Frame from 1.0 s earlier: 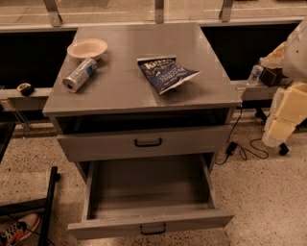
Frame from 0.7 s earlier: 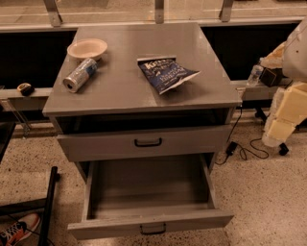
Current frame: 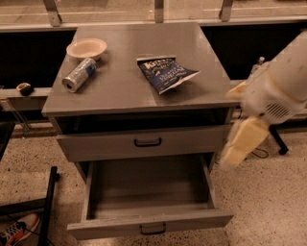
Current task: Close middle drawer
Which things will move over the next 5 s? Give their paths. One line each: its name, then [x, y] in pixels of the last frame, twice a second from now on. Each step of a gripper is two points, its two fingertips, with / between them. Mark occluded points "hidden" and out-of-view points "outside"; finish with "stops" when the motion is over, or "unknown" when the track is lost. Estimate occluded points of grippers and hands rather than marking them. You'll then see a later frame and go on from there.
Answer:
robot gripper: [226, 95]/[224, 167] [197, 126]/[195, 199] [194, 141]/[193, 212] [197, 170]/[198, 239] [193, 177]/[203, 244] [199, 186]/[209, 244] [196, 196]/[206, 244] [188, 207]/[197, 244] [181, 218]/[189, 244] [177, 231]/[183, 244] [177, 244]/[178, 244]

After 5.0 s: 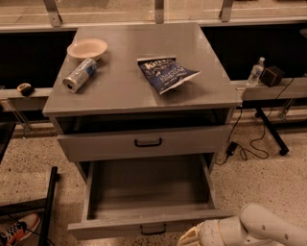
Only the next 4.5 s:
gray drawer with black handle: [150, 197] [150, 197] [150, 197] [150, 195] [150, 192] [150, 189] [149, 184] [148, 178] [148, 171] [147, 167]
robot gripper: [177, 244]/[178, 244] [173, 238]/[174, 240] [169, 232]/[169, 234] [169, 227]/[169, 230] [170, 224]/[170, 228] [169, 220]/[168, 224] [164, 210]/[162, 214] [160, 199]/[156, 203] [159, 187]/[156, 191] [160, 185]/[158, 188]

